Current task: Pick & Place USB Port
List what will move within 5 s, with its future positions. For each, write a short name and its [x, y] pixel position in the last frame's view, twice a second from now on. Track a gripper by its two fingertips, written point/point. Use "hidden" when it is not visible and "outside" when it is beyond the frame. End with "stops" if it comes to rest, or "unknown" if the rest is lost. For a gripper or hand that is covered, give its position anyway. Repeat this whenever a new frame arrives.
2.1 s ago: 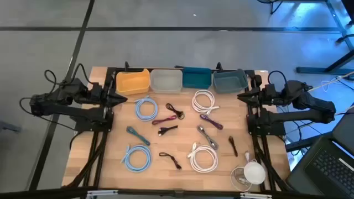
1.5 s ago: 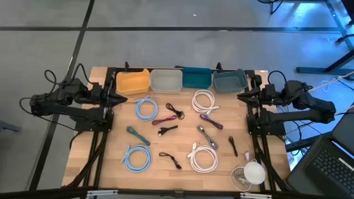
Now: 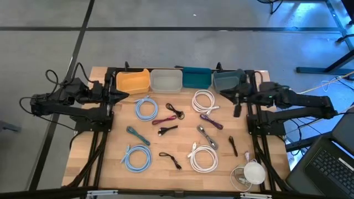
white coiled cable: [204, 102] [204, 102] [204, 102] [204, 102] [204, 102] [204, 102] [206, 100] [214, 96] [231, 82] [237, 79] [234, 81]
robot's right gripper: [219, 93]/[220, 92] [224, 92]/[225, 91] [226, 97]/[227, 96] [208, 104]/[209, 103] [199, 112]/[201, 108] [198, 110]/[200, 105] [199, 111]/[200, 108] [203, 110]/[203, 110] [220, 93]/[220, 93] [230, 87]/[230, 87] [226, 87]/[226, 86]

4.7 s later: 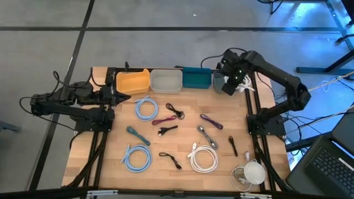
white coiled cable: [237, 81] [231, 82] [229, 82] [228, 82] [227, 82] [227, 82] hidden hidden hidden hidden hidden
light blue coiled cable: [146, 109] [146, 109] [146, 109] [146, 109] [146, 109] [146, 109] [146, 109] [146, 109] [146, 109] [146, 108] [141, 96]
robot's left gripper: [132, 97]/[132, 97] [132, 97]/[132, 98] [132, 97]/[132, 97] [132, 98]/[132, 98] [132, 100]/[132, 100] [132, 100]/[132, 100] [132, 99]/[133, 101] [139, 106]/[140, 113] [143, 114]/[143, 121] [146, 118]/[145, 122] [149, 115]/[149, 116]
robot's right gripper: [230, 86]/[230, 86] [225, 85]/[225, 85] [223, 84]/[224, 83] [224, 80]/[225, 79] [225, 78]/[227, 76] [211, 95]/[212, 92] [210, 108]/[210, 103] [209, 104]/[210, 99] [207, 102]/[208, 97] [207, 98]/[208, 93] [212, 98]/[214, 93]

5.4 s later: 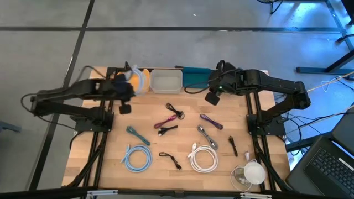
light blue coiled cable: [134, 81] [126, 68] [129, 65] [132, 71] [133, 75] [132, 77] [131, 78] [131, 82] [130, 84] stops
robot's left gripper: [135, 93]/[135, 94] [128, 81]/[129, 82] [131, 80]/[131, 80] [133, 84]/[133, 85] [136, 88]/[136, 89] [138, 89]/[138, 90] [138, 83]/[140, 89] [134, 73]/[137, 80] [138, 101]/[138, 107] [158, 122]/[157, 128] [165, 128]/[165, 134]

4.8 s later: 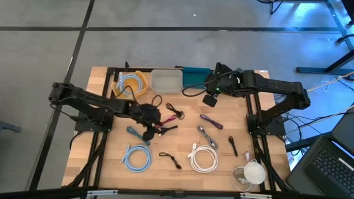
black bundled USB cable: [167, 130] [167, 130] [167, 129] [168, 121] [166, 93] [166, 69] [173, 78] [175, 80] [178, 77] [197, 70] [204, 66]
robot's left gripper: [163, 127]/[162, 133] [167, 127]/[167, 133] [168, 128]/[168, 133] [170, 129]/[169, 130] [164, 89]/[164, 90] [163, 69]/[163, 70] [176, 77]/[176, 79] [177, 79]/[176, 80] [177, 78]/[176, 81] [166, 74]/[166, 82] [158, 70]/[160, 78]
robot's right gripper: [205, 86]/[208, 81] [205, 86]/[208, 81] [205, 86]/[208, 81] [205, 86]/[207, 81] [205, 86]/[207, 81] [204, 85]/[206, 80] [187, 86]/[189, 80] [176, 81]/[178, 75] [176, 76]/[176, 75] [202, 69]/[203, 69] [202, 64]/[202, 64]

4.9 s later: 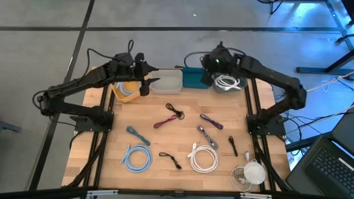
black bundled USB cable: [205, 65] [199, 72] [195, 79] stops
pink bundled USB cable: [165, 122] [165, 122] [165, 122] [165, 122] [165, 122] [165, 122] [165, 122] [165, 122] [165, 121] [165, 118] [165, 105]
robot's left gripper: [158, 70]/[160, 78] [158, 70]/[160, 78] [158, 70]/[160, 78] [158, 70]/[160, 78] [158, 70]/[160, 78] [158, 70]/[160, 78] [155, 78]/[156, 85] [156, 108]/[156, 114] [163, 120]/[163, 125] [164, 122]/[165, 126] [161, 120]/[161, 120]
robot's right gripper: [203, 64]/[203, 64] [197, 68]/[197, 68] [196, 75]/[196, 75] [196, 76]/[197, 75] [196, 77]/[197, 74] [195, 76]/[197, 72] [194, 85]/[195, 81] [196, 93]/[196, 87] [197, 89]/[198, 83] stops

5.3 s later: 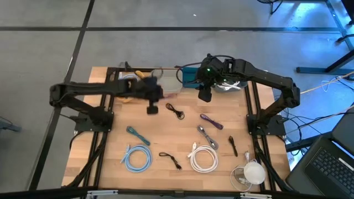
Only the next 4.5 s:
pink bundled USB cable: [164, 97] [165, 92] [165, 87] [165, 83] stops
robot's left gripper: [164, 96]/[164, 97] [163, 70]/[163, 70] [166, 78]/[166, 79] [166, 84]/[166, 84] [166, 80]/[166, 85] [166, 71]/[167, 76] [161, 75]/[161, 81] [155, 99]/[155, 105] [149, 119]/[148, 124] [149, 117]/[150, 123]
robot's right gripper: [196, 89]/[197, 83] [195, 88]/[196, 82] [195, 87]/[197, 81] [196, 87]/[197, 81] [196, 87]/[197, 81] [196, 88]/[198, 81] [198, 88]/[199, 82] [198, 89]/[200, 82] [206, 121]/[207, 114] [205, 145]/[207, 139]

